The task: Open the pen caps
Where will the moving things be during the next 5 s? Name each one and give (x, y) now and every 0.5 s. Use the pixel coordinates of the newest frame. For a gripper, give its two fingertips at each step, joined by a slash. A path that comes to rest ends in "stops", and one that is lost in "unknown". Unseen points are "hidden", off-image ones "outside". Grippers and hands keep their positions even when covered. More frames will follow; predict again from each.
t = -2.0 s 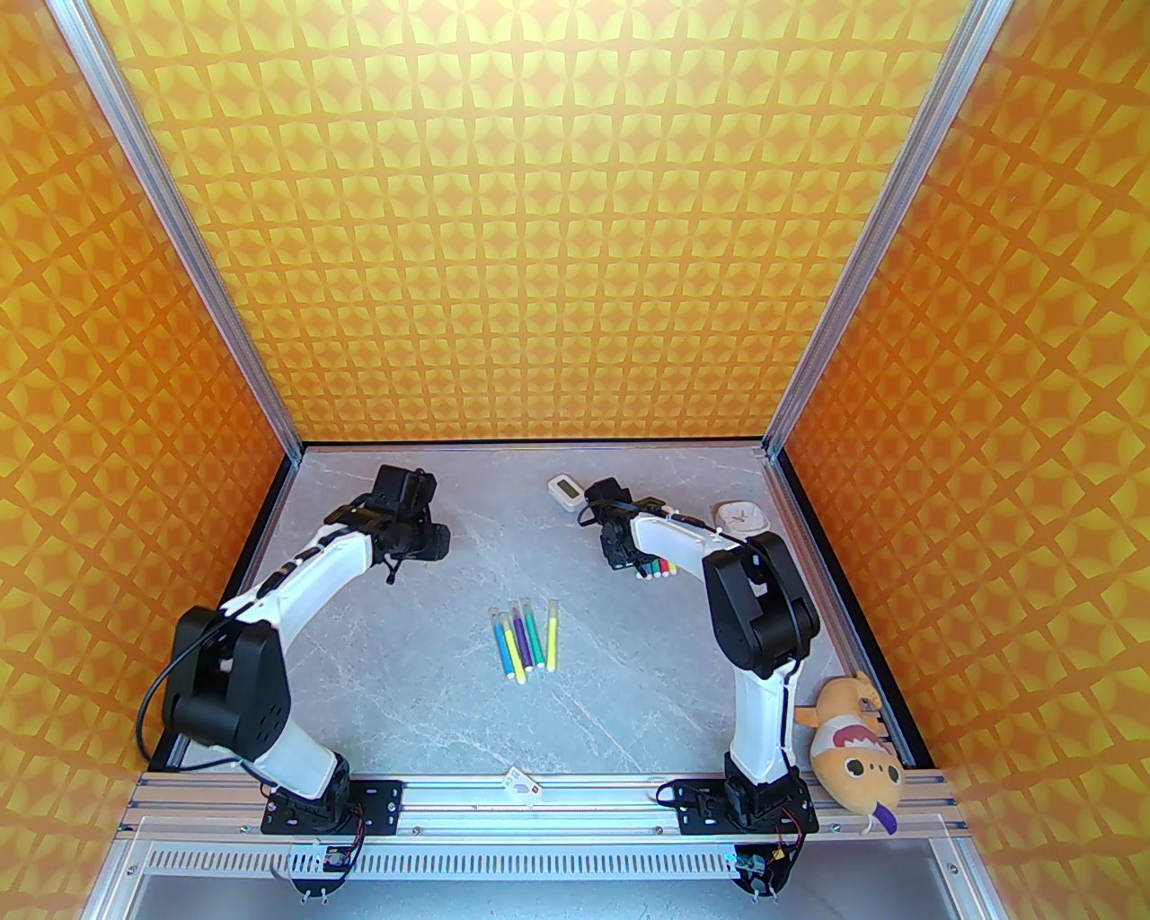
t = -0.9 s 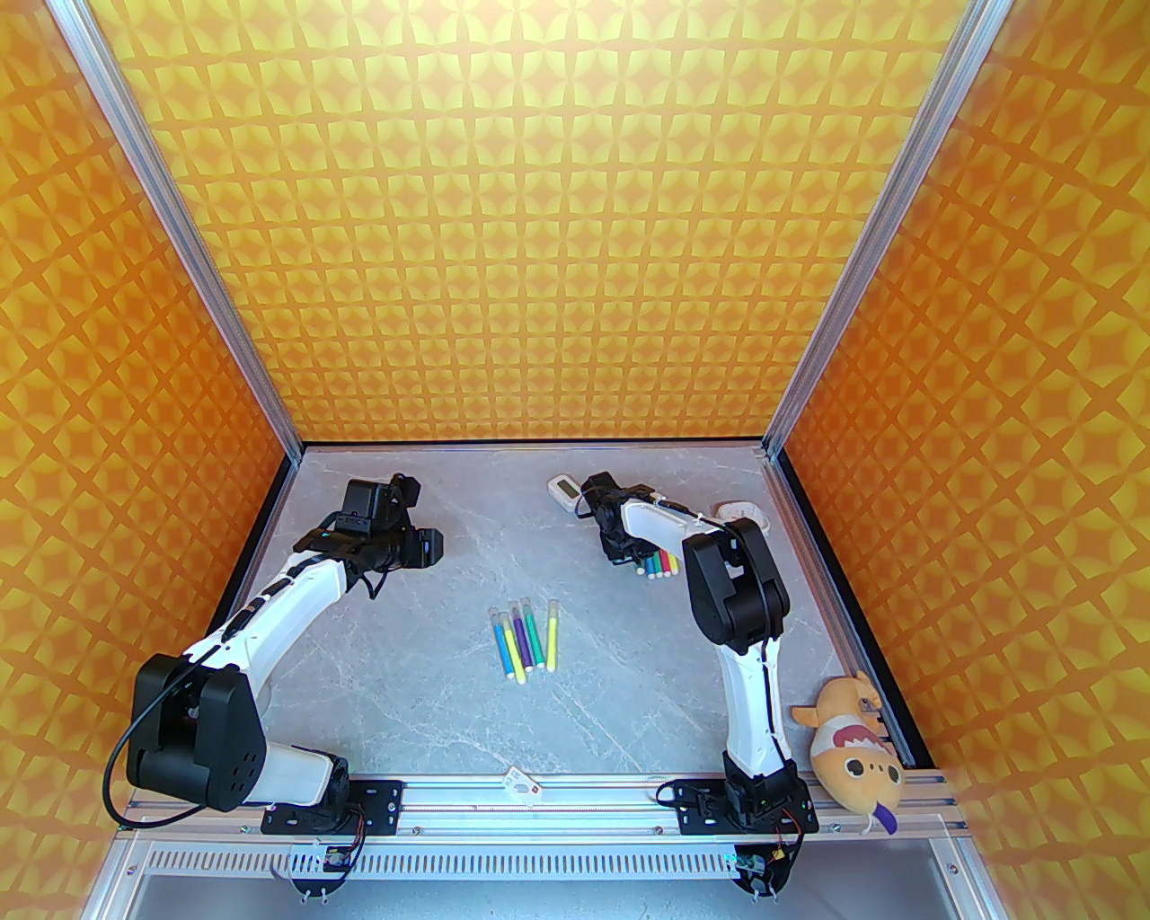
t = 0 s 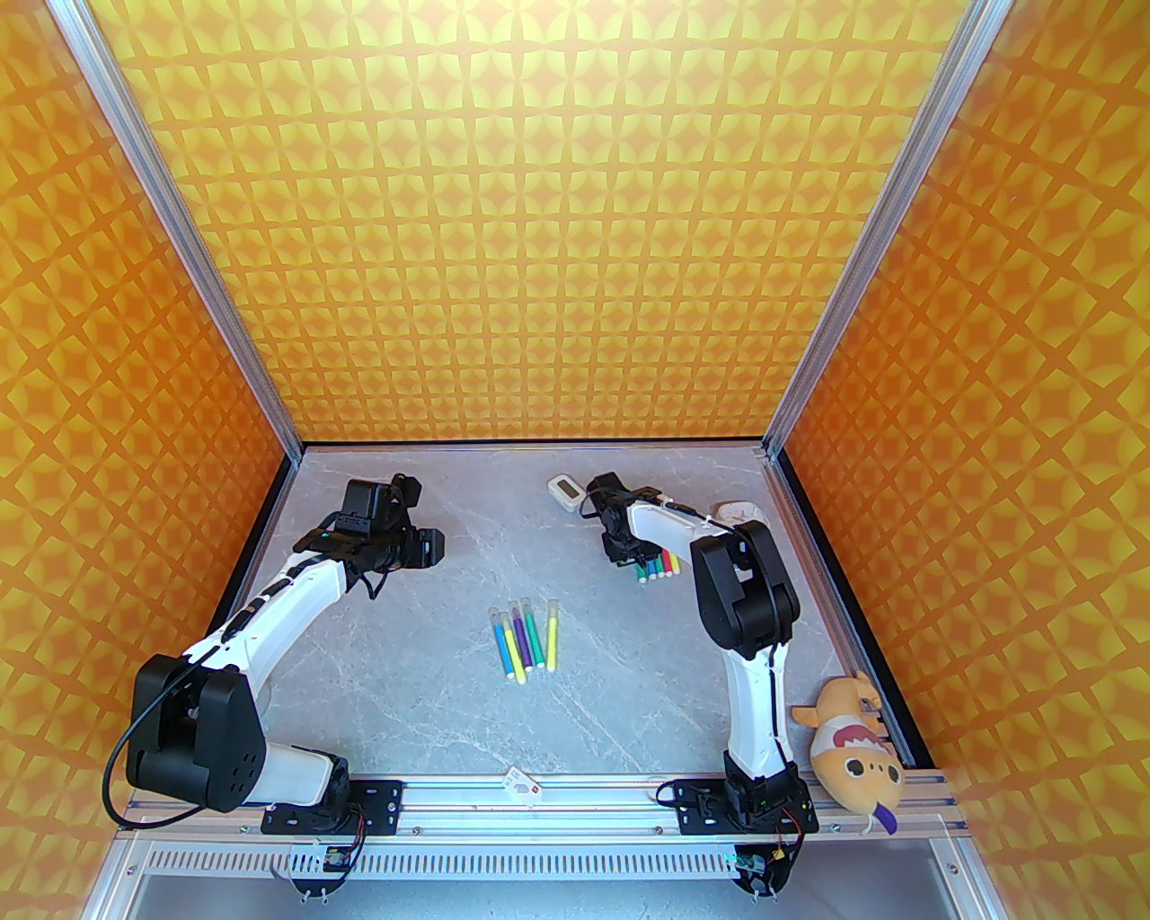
yellow marker pen: (552, 638) (552, 638) (552, 638) (552, 638) (552, 638) (552, 638) (552, 638) (552, 638) (552, 638) (553, 629) (556, 607)
right gripper: (631, 557)/(641, 555) (616, 550)/(629, 548) (582, 588)/(597, 587) (559, 625)/(573, 625) (549, 633)/(564, 633) (545, 638)/(560, 638) (543, 642)/(559, 642) (543, 641)/(559, 641) (546, 640)/(557, 640) (550, 632)/(557, 631) (553, 613)/(560, 611)

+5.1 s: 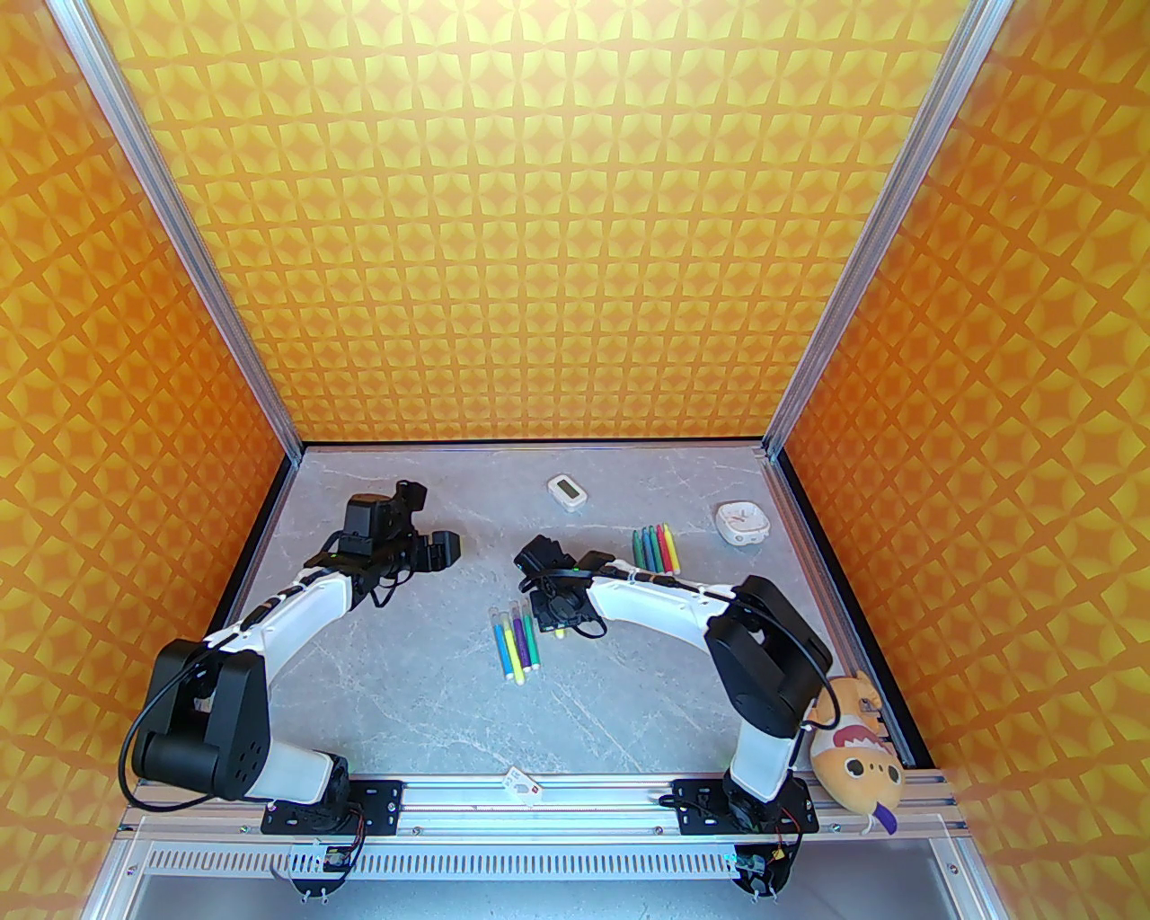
yellow marker pen: (555, 604) (544, 591) (532, 580) (530, 579) (528, 578) (530, 576) (533, 572) (532, 568) (535, 566) (547, 594) (577, 581)
clear pen cap: hidden (537, 564) (523, 552) (522, 551) (521, 549) (522, 547) (525, 542) (526, 541) (528, 537) (518, 518) (501, 521)
left gripper: (462, 543)/(456, 550) (498, 537)/(492, 544) (516, 534)/(512, 543) (523, 540)/(519, 548) (528, 544)/(523, 552) (529, 543)/(524, 551) (530, 539)/(527, 547) (532, 537)/(528, 544) (534, 537)/(532, 541) (522, 518)/(520, 521) (504, 521)/(502, 525)
right gripper: (552, 609)/(559, 607) (543, 600)/(552, 598) (530, 591)/(539, 589) (529, 590)/(538, 588) (528, 589)/(537, 587) (529, 586)/(538, 584) (531, 581)/(540, 579) (528, 575)/(537, 573) (532, 573)/(541, 571) (545, 602)/(554, 598) (575, 587)/(584, 585)

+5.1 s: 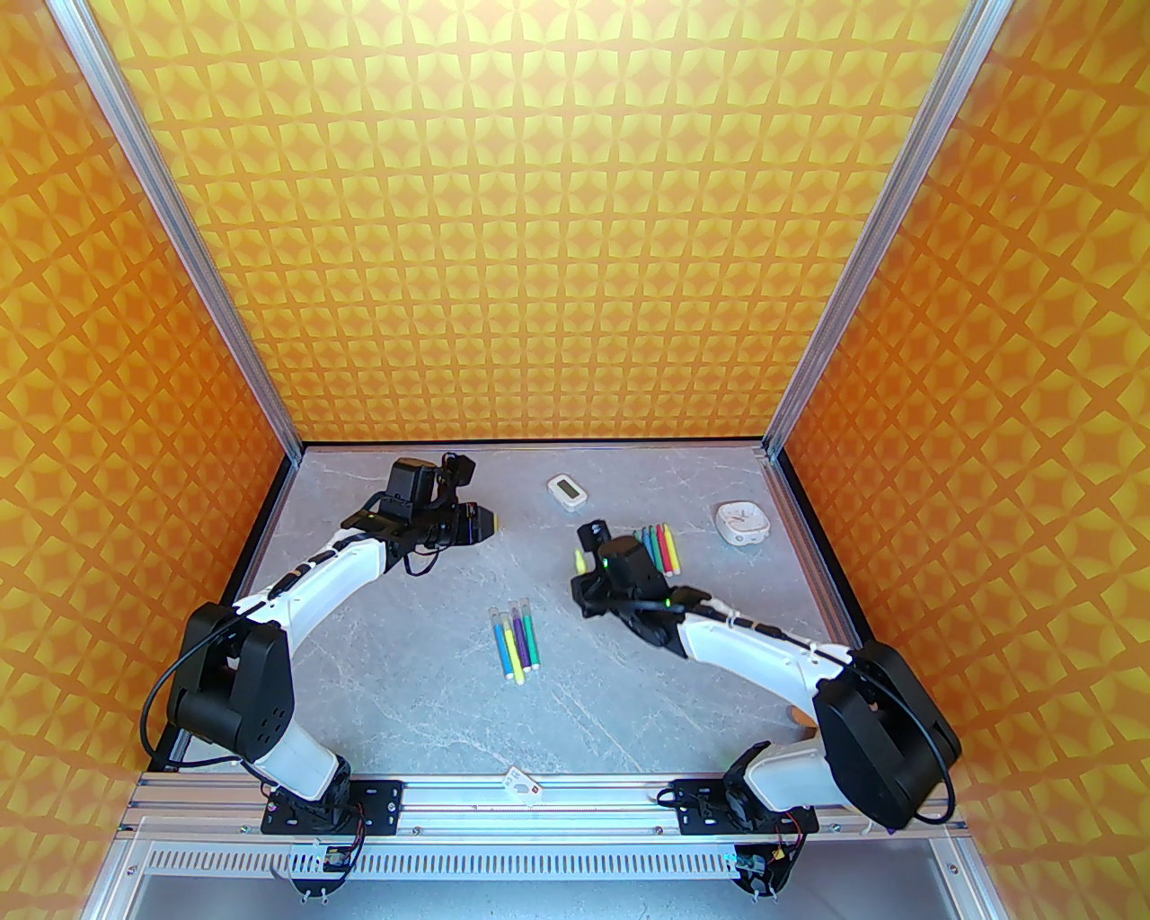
yellow marker pen: (584, 577) (615, 553) (616, 552) stops
left gripper: (500, 523)/(498, 527) (462, 548)/(458, 550) (444, 566)/(438, 566) (442, 561)/(437, 559) (438, 562)/(433, 561) stops
right gripper: (582, 582)/(591, 580) (611, 553)/(618, 552) stops

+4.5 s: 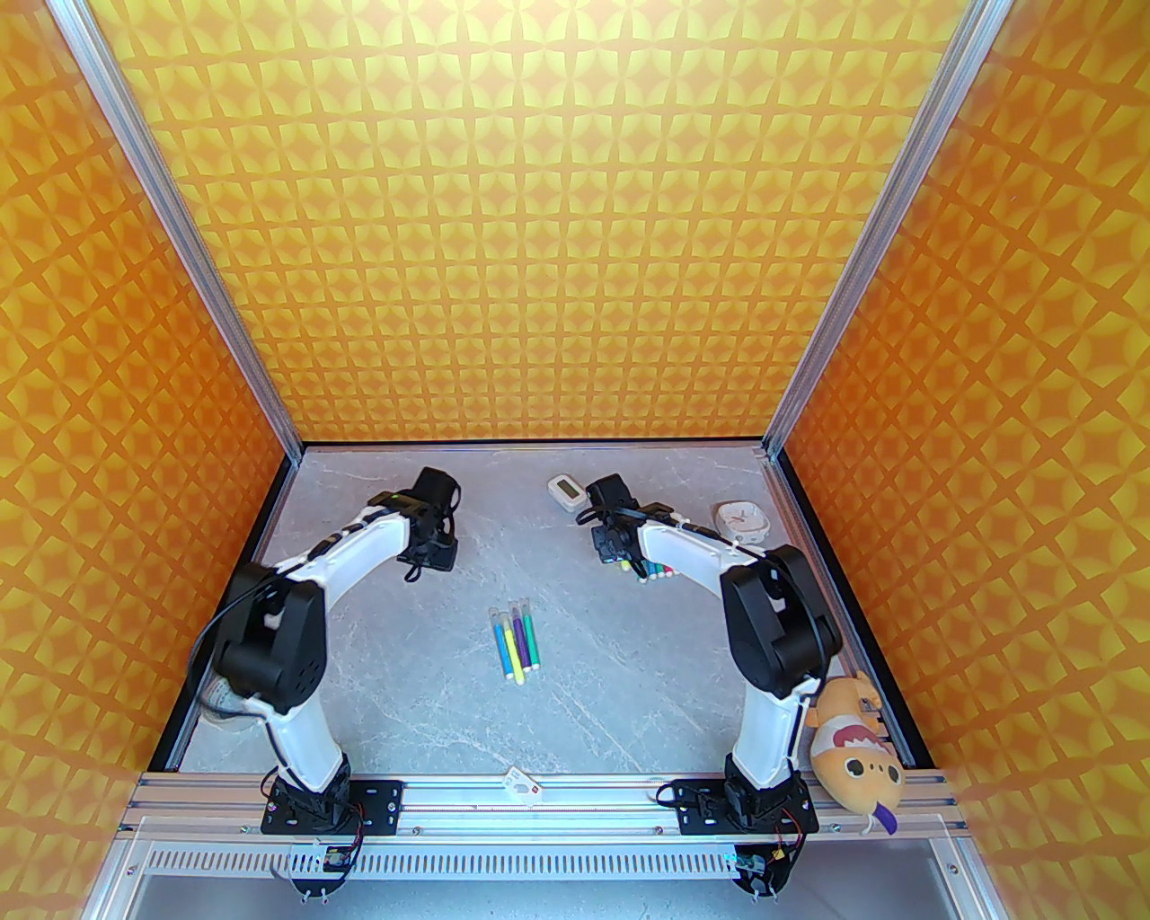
right gripper: (615, 544)/(622, 543) (618, 548)/(625, 546) (621, 552)/(628, 550) (623, 557)/(630, 555) (624, 559)/(631, 557) (624, 558)/(634, 556) (617, 554)/(631, 552) (586, 580)/(600, 577) (553, 613)/(568, 609) (539, 628)/(553, 624) (537, 631)/(552, 626)

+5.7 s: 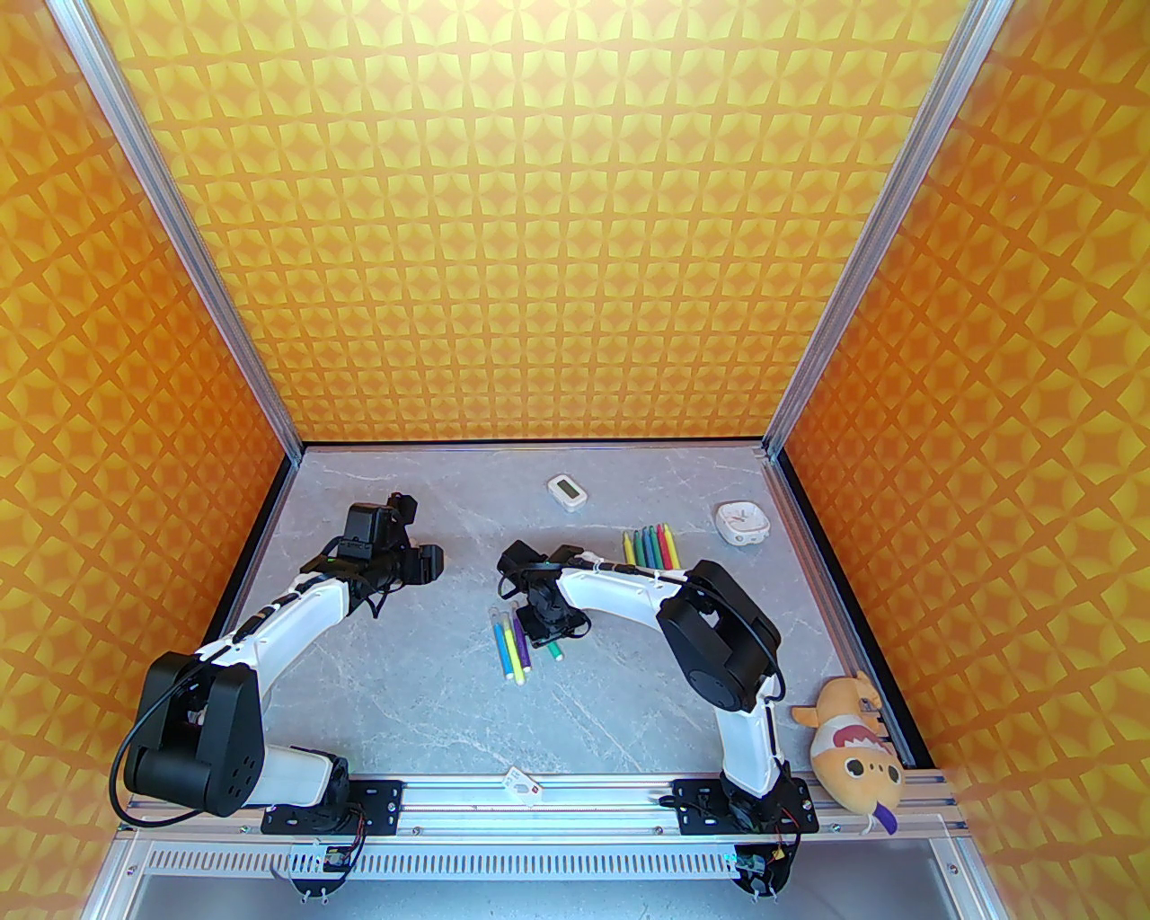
green marker pen: (543, 631) (543, 630) (544, 626) (546, 614) (535, 601) (526, 591) (520, 583) (517, 578) (516, 576) stops
left gripper: (446, 559)/(438, 566) (446, 559)/(438, 566) (447, 558)/(440, 566) (460, 557)/(454, 564) (490, 554)/(484, 562) (507, 552)/(501, 559) (515, 549)/(510, 556) (519, 546)/(514, 553) (519, 544)/(514, 551) (520, 540)/(516, 547) (521, 538)/(519, 542)
right gripper: (535, 634)/(550, 629) (538, 632)/(548, 629) (540, 628)/(547, 625) (542, 616)/(550, 612) (531, 603)/(539, 600) (523, 594)/(532, 591) (517, 587)/(526, 584) (514, 584)/(523, 580) stops

